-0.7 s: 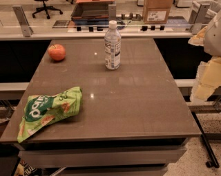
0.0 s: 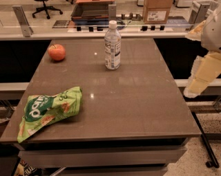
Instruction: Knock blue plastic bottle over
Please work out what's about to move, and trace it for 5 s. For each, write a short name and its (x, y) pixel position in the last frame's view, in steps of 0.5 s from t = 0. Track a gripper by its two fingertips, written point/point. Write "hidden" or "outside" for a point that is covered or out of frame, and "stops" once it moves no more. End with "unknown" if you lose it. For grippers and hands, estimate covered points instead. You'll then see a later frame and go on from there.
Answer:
robot gripper: (189, 94)/(187, 36) (169, 86)/(177, 32) (147, 79)/(163, 33) (134, 73)/(154, 34) (123, 68)/(146, 34) (119, 66)/(142, 35) (116, 63)/(140, 34) (113, 60)/(138, 33) (108, 59)/(132, 34) (104, 58)/(125, 37) (103, 55)/(117, 39)

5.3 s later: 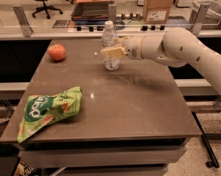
clear plastic water bottle with white cap: (110, 48) (109, 48) (109, 45) (113, 41) (121, 38) (128, 44) (132, 54) (129, 64) (126, 68) stops
robot gripper: (103, 52)/(111, 41) (103, 51)/(107, 43) (103, 49)/(107, 41) (106, 45)/(110, 37) (114, 42)/(117, 35) (120, 49)/(122, 41) (124, 58)/(126, 50) (121, 68)/(124, 60) (118, 73)/(121, 64) (118, 73)/(121, 64) (116, 76)/(122, 61)

